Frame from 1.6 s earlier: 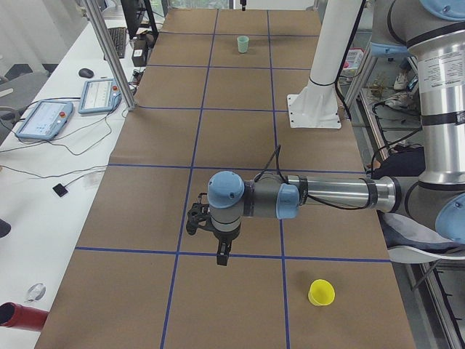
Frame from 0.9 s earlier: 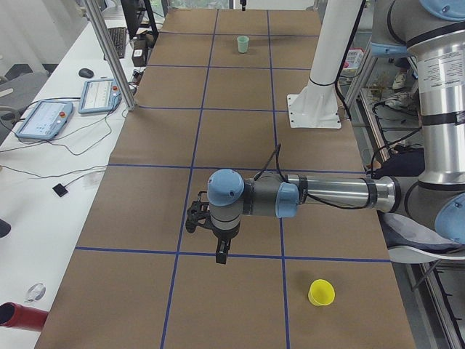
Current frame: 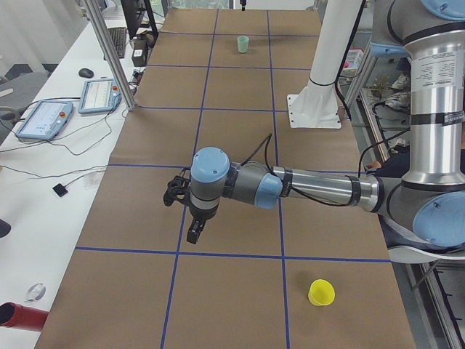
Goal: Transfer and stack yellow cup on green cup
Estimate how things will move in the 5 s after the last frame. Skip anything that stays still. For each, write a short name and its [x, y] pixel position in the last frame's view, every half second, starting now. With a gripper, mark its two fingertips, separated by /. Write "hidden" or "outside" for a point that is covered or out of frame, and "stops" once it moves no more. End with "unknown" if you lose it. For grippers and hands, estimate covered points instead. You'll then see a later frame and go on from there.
robot's left gripper: [193, 238]/[204, 214] [182, 225]/[193, 201] [172, 217]/[179, 192] [170, 219]/[171, 196] [177, 242]/[169, 222] [192, 263]/[173, 248] [216, 273]/[190, 265] [253, 281]/[223, 284] [282, 273]/[258, 289] [300, 261]/[283, 281] [303, 257]/[289, 278]

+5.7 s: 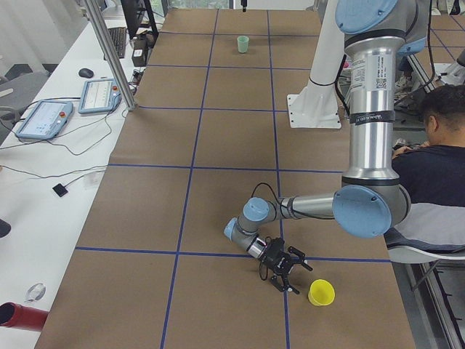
yellow cup: [321, 293] [322, 294] [324, 295] [324, 297] [327, 301] [333, 306] [339, 311] [335, 327] [323, 343] [283, 348] [238, 338]
robot's left gripper: [311, 272]/[298, 293] [321, 275]/[310, 298] [330, 284]/[320, 308] [334, 293]/[324, 318] [334, 295]/[323, 319] [335, 300]/[327, 317] [344, 305]/[335, 323] [360, 324]/[347, 342] [347, 348]/outside outside outside

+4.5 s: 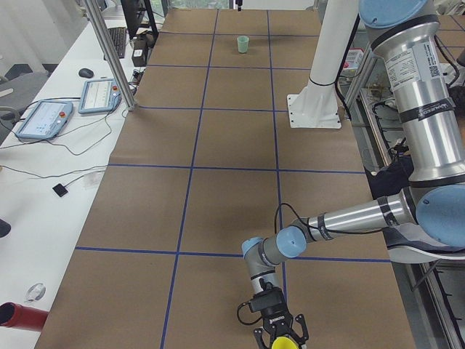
yellow cup: [286, 348] [240, 338] [200, 310] [162, 280] [142, 244] [146, 201] [149, 159] [168, 130] [193, 106] [217, 83] [219, 79]
robot's left gripper: outside outside [216, 342]/[197, 333] [164, 310]/[152, 294] [141, 274]/[135, 255] [138, 224]/[140, 206] [143, 170]/[152, 155] [156, 125]/[170, 114] [180, 105]/[196, 99] [210, 96]/[224, 95] [215, 90]/[228, 90]
robot's right gripper: [240, 13]/[238, 6] [237, 12]/[234, 5] [234, 11]/[231, 4] [232, 10]/[229, 4] [232, 11]/[229, 4] [232, 11]/[229, 4] [232, 10]/[229, 4] [231, 10]/[227, 4] [230, 11]/[227, 6] [224, 9]/[222, 5] [217, 15]/[218, 14]

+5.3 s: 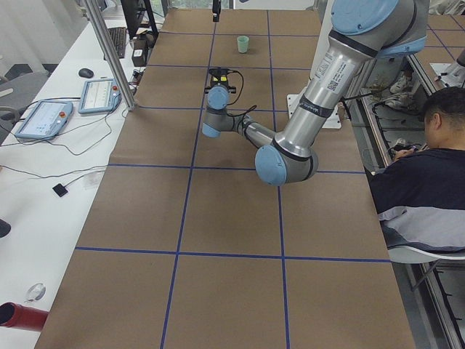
yellow cup: [221, 77] [222, 74] [224, 71] [226, 71] [227, 71] [227, 71] [227, 71] [227, 71] [227, 69] [225, 67] [212, 50]
robot's left gripper: [215, 89]/[228, 89] [215, 82]/[227, 82] [217, 79]/[230, 79] [220, 78]/[232, 78] [221, 78]/[234, 78] [222, 77]/[235, 78] [222, 78]/[234, 78] [222, 78]/[235, 78] [219, 78]/[236, 77] [216, 78]/[233, 77] [214, 79]/[231, 77]
robot's right gripper: [215, 22]/[217, 22] [223, 41]/[224, 41] [228, 59]/[228, 57] [226, 65]/[226, 63] [225, 69]/[226, 66] [225, 72]/[226, 69] [227, 75]/[227, 73] [227, 75]/[227, 75] [227, 73]/[227, 73] [226, 68]/[226, 68] [211, 53]/[211, 53]

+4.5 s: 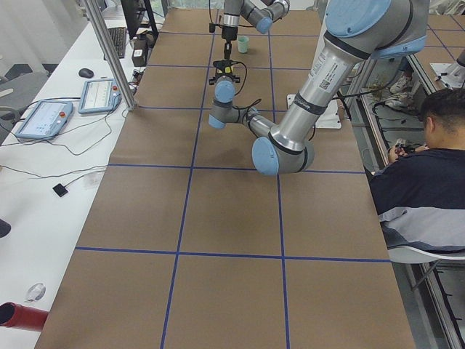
yellow cup: [226, 68] [213, 50] [201, 34] [201, 20] [207, 18] [213, 16] [219, 14] [224, 15] [230, 16] [241, 25] [242, 28]
robot's left gripper: [216, 78]/[233, 77] [214, 79]/[231, 77] [208, 81]/[225, 78] [191, 93]/[207, 87] [164, 122]/[180, 114] [147, 156]/[163, 149] [137, 183]/[153, 173] [146, 217]/[160, 200] [168, 245]/[178, 222] [183, 246]/[192, 223] [187, 245]/[196, 222]
robot's right gripper: [226, 68]/[226, 68] [212, 54]/[212, 54] [203, 35]/[203, 35] [203, 20]/[203, 20] [208, 13]/[208, 13] [216, 12]/[216, 12] [219, 12]/[219, 12] [220, 12]/[220, 12] [229, 14]/[229, 14] [241, 23]/[241, 22] [244, 27]/[244, 27]

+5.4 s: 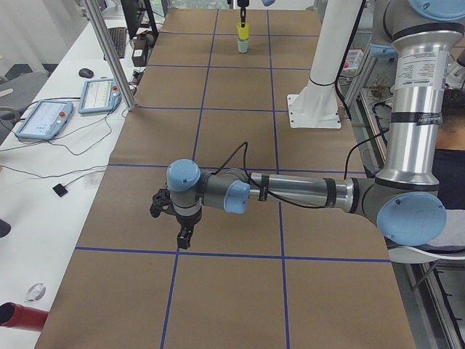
yellow cup: [243, 31] [243, 32] [243, 38] stops
robot's left gripper: [187, 245]/[196, 222] [187, 245]/[196, 222] [187, 245]/[196, 222] [187, 245]/[196, 222] [187, 245]/[196, 222] [188, 246]/[196, 223] [189, 247]/[198, 224] [192, 249]/[199, 224] [197, 263]/[204, 235] [204, 270]/[210, 242] [205, 270]/[211, 242]
robot's right gripper: [244, 29]/[244, 28] [243, 30]/[243, 30] [242, 31]/[242, 27] [238, 28]/[238, 23] [238, 19]/[237, 12] [237, 11]/[236, 4] stops

